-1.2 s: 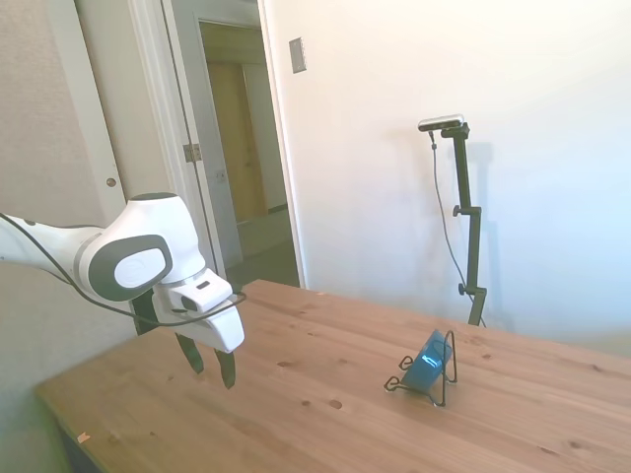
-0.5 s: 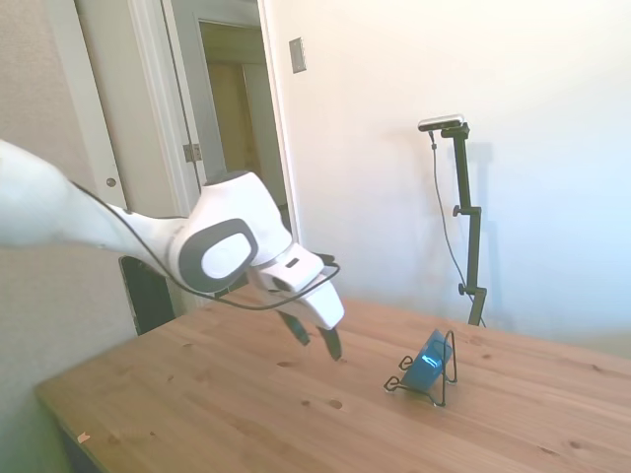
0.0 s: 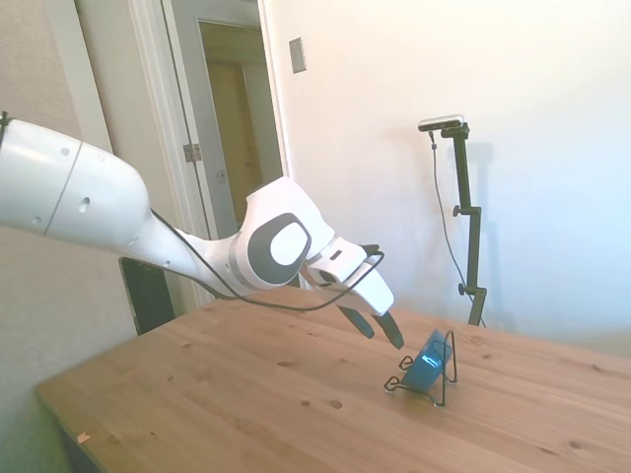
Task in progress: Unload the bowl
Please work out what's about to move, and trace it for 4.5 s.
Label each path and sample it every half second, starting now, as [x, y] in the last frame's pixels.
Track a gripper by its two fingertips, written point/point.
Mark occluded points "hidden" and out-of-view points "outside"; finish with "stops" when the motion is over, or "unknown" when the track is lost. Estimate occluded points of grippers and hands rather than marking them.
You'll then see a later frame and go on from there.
blue bowl: [427, 363] [427, 363] [427, 363] [427, 363] [426, 362] [414, 359] [367, 348] [326, 341] [312, 349] [298, 358]
gripper: [399, 344]/[373, 334] [427, 350]/[403, 340] [437, 356]/[412, 348] [436, 361]/[412, 354] [432, 361]/[417, 357] [428, 356]/[424, 355] [409, 334]/[409, 334] [327, 346]/[327, 346] [314, 363]/[314, 363] [319, 366]/[317, 364]

